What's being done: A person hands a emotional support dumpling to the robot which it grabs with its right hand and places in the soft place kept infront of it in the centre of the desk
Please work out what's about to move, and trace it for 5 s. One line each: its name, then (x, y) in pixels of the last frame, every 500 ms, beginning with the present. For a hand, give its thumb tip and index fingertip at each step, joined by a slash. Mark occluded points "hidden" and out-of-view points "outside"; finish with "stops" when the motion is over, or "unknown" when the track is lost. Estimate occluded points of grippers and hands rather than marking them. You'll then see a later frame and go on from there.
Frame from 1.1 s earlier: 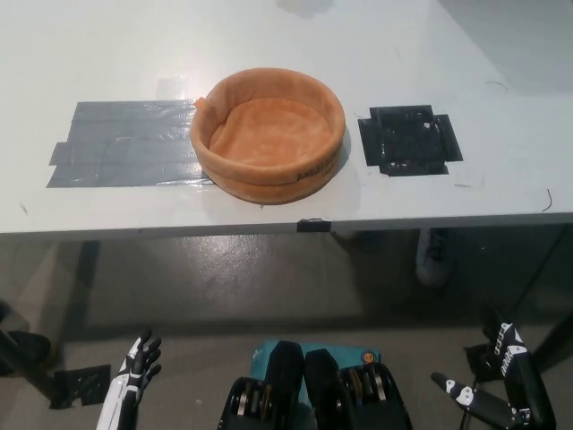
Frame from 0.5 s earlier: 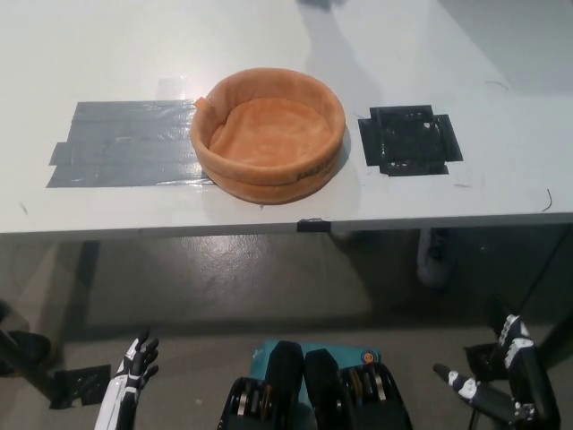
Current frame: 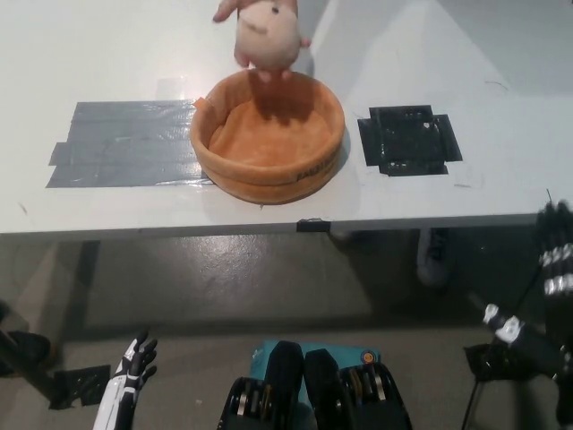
pale pink plush dumpling: (268, 36) (389, 94) (433, 104) (431, 90) (435, 84) (439, 82) (445, 85) (447, 80) (441, 57) (414, 15) (356, 1)
left white and black robot hand: (138, 355)/(145, 331) (136, 354)/(143, 332) (134, 348)/(141, 326) (132, 346)/(138, 323) (128, 352)/(134, 331) (126, 348)/(133, 325) (126, 341)/(132, 318) (126, 338)/(132, 313) (126, 333)/(132, 309) stops
right black robot hand: (471, 297)/(543, 213) (491, 191)/(534, 134) (426, 87)/(492, 11) (422, 68)/(480, 0) (420, 63)/(428, 0) (414, 103)/(403, 8) (422, 119)/(420, 31) (422, 98)/(437, 42) (414, 66)/(437, 20) (389, 2)/(413, 0) (331, 0)/(359, 0)
human hand: (216, 20)/(244, 65) (333, 93)/(369, 130) (367, 105)/(423, 144) (359, 93)/(417, 132) (359, 88)/(418, 125) (360, 87)/(421, 123) (366, 90)/(426, 134) (372, 89)/(430, 134) (370, 83)/(430, 123) (359, 79)/(404, 112) (362, 61)/(374, 74)

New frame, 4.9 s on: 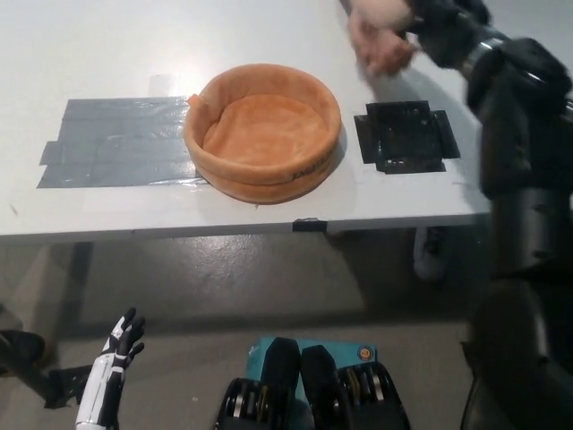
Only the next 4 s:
pale pink plush dumpling: (384, 1) (242, 1) (253, 53) (271, 79) (285, 122) (296, 110) stops
left white and black robot hand: (126, 332)/(133, 308) (127, 324)/(133, 300) (130, 311)/(137, 285) (133, 310)/(140, 284) (133, 310)/(141, 285) (133, 311)/(141, 286) (134, 312)/(141, 288) (135, 315)/(141, 291) (135, 316)/(141, 295)
right black robot hand: (360, 0)/(387, 0) (217, 0)/(246, 0) (227, 42)/(255, 12) (247, 91)/(269, 42) (245, 127)/(264, 56) (261, 47)/(288, 0) (302, 39)/(346, 0) (374, 184)/(412, 81) (423, 315)/(456, 202)

